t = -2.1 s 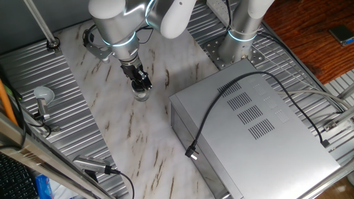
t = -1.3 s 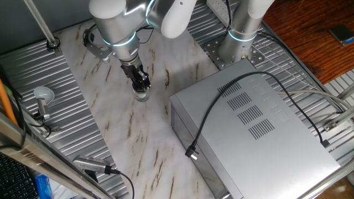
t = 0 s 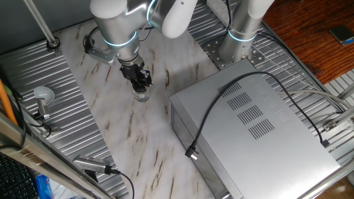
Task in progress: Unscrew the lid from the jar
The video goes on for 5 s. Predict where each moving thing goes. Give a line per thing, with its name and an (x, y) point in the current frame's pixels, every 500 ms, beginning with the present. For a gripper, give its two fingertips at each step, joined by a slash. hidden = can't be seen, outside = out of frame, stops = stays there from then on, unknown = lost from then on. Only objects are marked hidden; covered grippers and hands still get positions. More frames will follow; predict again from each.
gripper: (146, 87)/(133, 82) (146, 86)/(133, 83) (146, 85)/(132, 84) (147, 84)/(132, 85) (147, 84)/(132, 86) (147, 83)/(132, 87) (146, 82)/(133, 87) stops

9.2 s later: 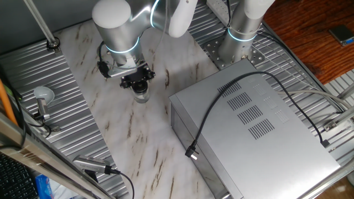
gripper: (148, 82)/(131, 88) (149, 83)/(130, 87) (149, 85)/(130, 85) (148, 87)/(131, 83) (147, 89)/(132, 81) stops

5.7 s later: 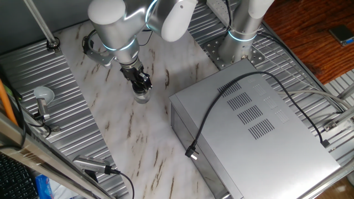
gripper: (146, 89)/(134, 83) (146, 88)/(133, 84) (147, 87)/(133, 85) (147, 86)/(132, 86) (147, 84)/(133, 87) (147, 83)/(133, 89) stops

